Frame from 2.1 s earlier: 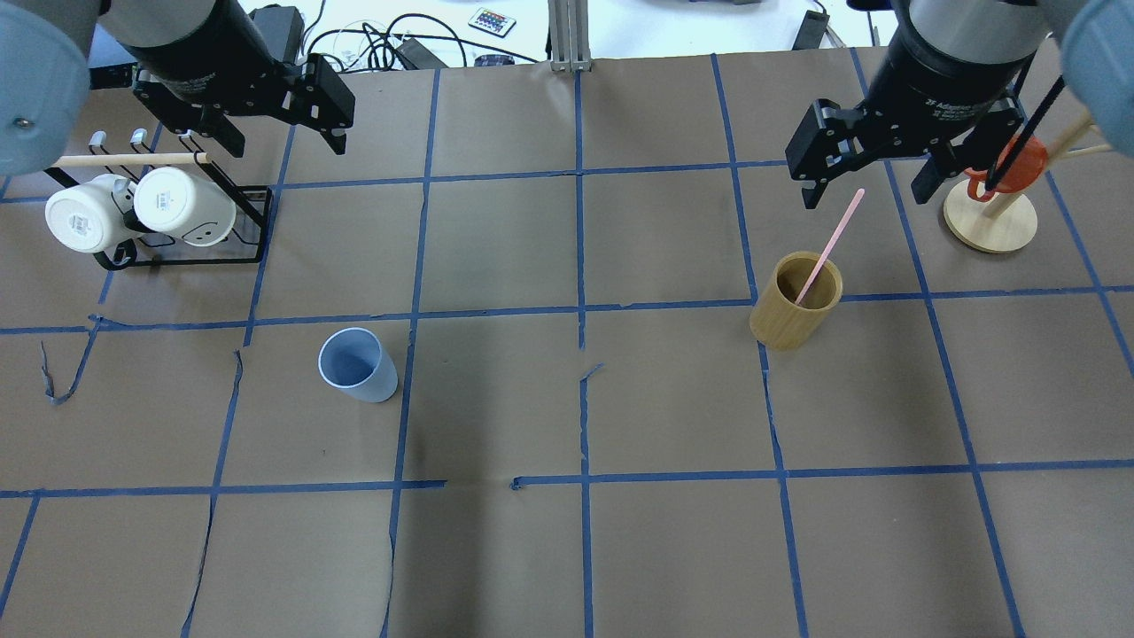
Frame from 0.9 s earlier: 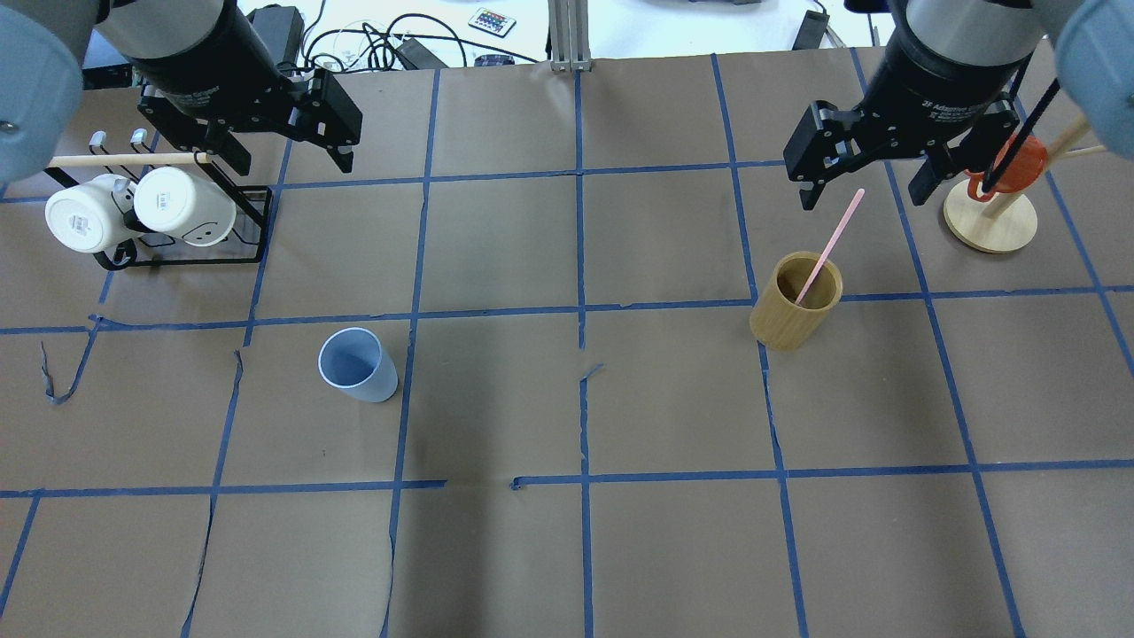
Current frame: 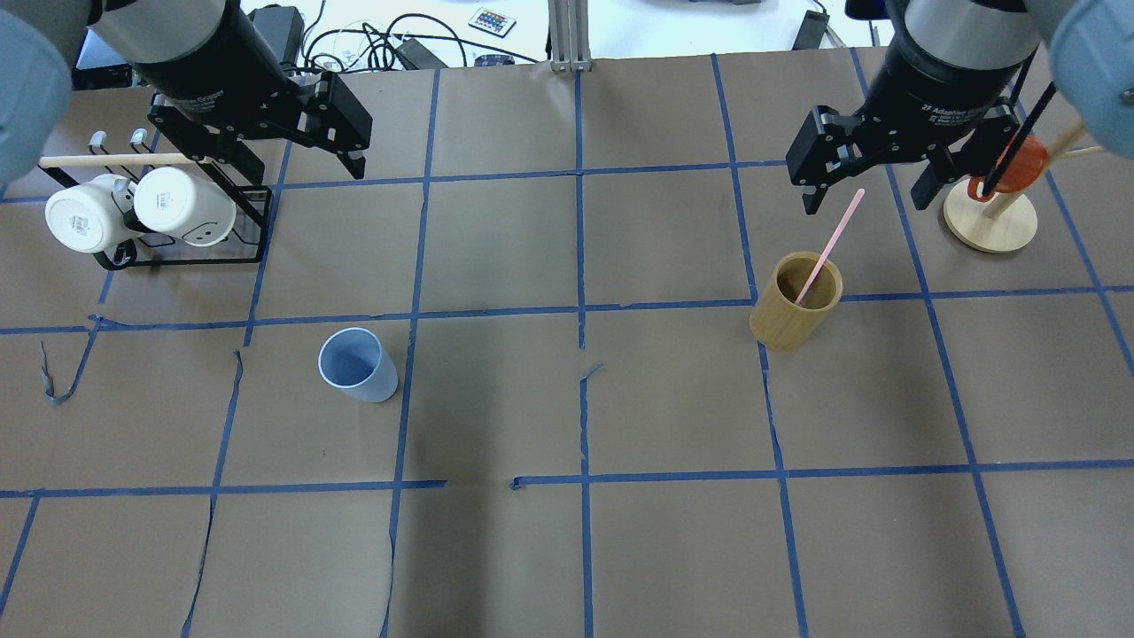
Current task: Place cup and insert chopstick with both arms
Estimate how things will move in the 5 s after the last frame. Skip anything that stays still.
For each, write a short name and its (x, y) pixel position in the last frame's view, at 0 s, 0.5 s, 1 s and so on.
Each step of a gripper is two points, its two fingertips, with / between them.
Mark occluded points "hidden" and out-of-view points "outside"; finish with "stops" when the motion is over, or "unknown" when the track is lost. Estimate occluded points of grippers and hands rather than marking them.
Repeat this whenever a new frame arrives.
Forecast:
light blue cup: (358, 365) (358, 365) (358, 365) (358, 365) (358, 365) (359, 367) (408, 341) (503, 329) (560, 328) (578, 327) (578, 323)
pink chopstick: (820, 260) (820, 260) (820, 260) (820, 260) (820, 260) (820, 260) (820, 260) (823, 262) (824, 254) (826, 235) (831, 190)
robot's left gripper: (265, 177)/(357, 170) (261, 188)/(352, 183) (238, 261)/(314, 265) (265, 334)/(333, 338) (287, 356)/(346, 358) (320, 364)/(334, 364) (363, 334)/(367, 334) (479, 324)/(482, 324) (528, 327)/(532, 327) (546, 324)/(551, 324) (530, 316)/(572, 312)
robot's right gripper: (811, 205)/(911, 202) (812, 189)/(906, 202) (805, 184)/(884, 206) (822, 202)/(880, 222) (829, 206)/(866, 219) (842, 209)/(868, 218) (841, 207)/(863, 215) (840, 210)/(862, 217) (846, 207)/(852, 210) (847, 184)/(854, 186) (865, 133)/(873, 136)

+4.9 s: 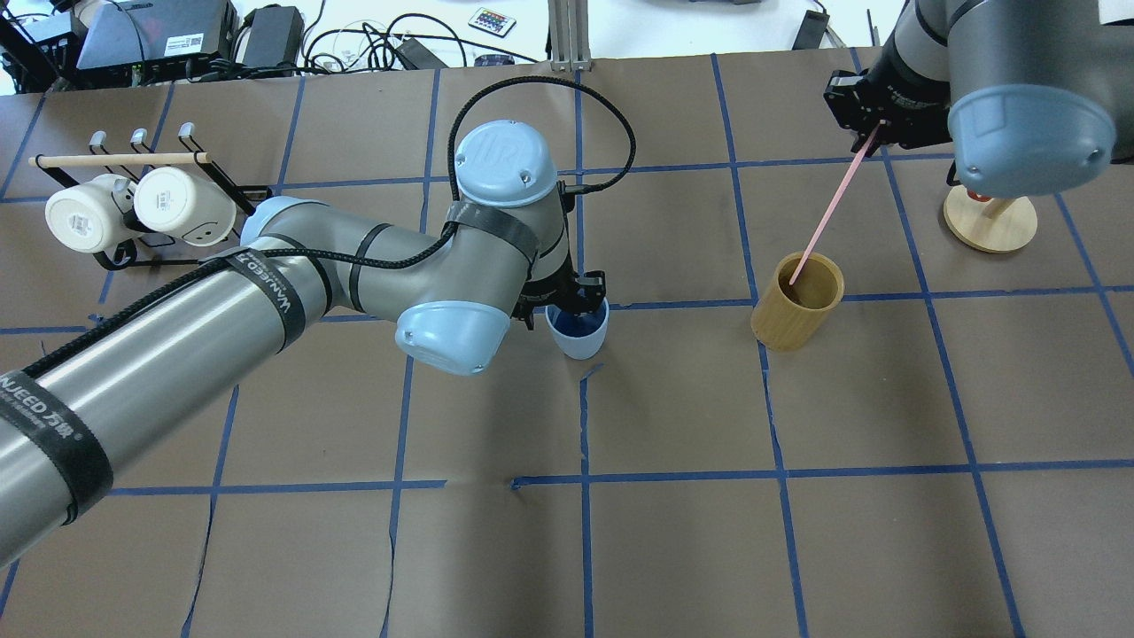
pink chopstick: (835, 204) (821, 154) (725, 159) (630, 176) (620, 204) (611, 232) (604, 253) stops
robot's left gripper: (541, 321)/(565, 319) (490, 284)/(563, 283) (369, 233)/(451, 237) (272, 225)/(364, 229) (248, 205)/(341, 206) (227, 181)/(317, 179) (230, 186)/(317, 186) (240, 186)/(326, 186) (237, 177)/(323, 176) (230, 176)/(319, 176) (227, 179)/(318, 180)
robot's right gripper: (859, 147)/(867, 150) (855, 87)/(863, 90) (754, 73)/(762, 77) (642, 119)/(649, 123) (619, 162)/(626, 165) (617, 179)/(624, 182) (609, 175)/(640, 188) (596, 170)/(677, 191) (637, 193)/(724, 204) (733, 195)/(824, 199) (762, 212)/(858, 212)

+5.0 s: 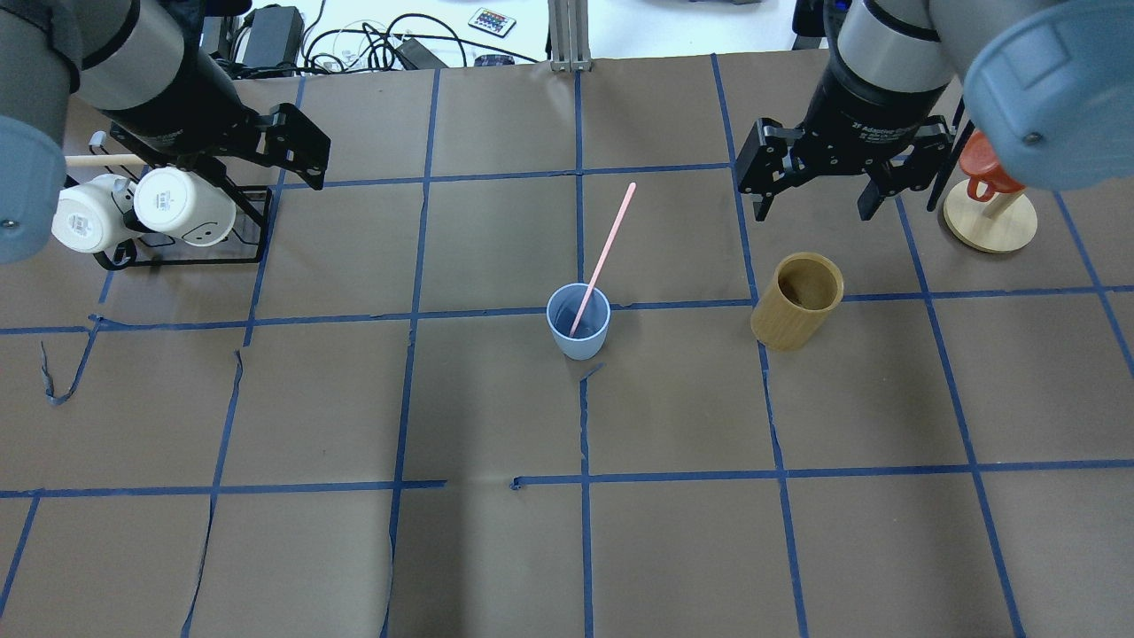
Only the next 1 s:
robot's left gripper: (227, 179)/(318, 180) (234, 180)/(324, 181) (256, 187)/(345, 186)
robot's right gripper: (762, 212)/(858, 212) (783, 221)/(880, 215) (804, 224)/(903, 216)

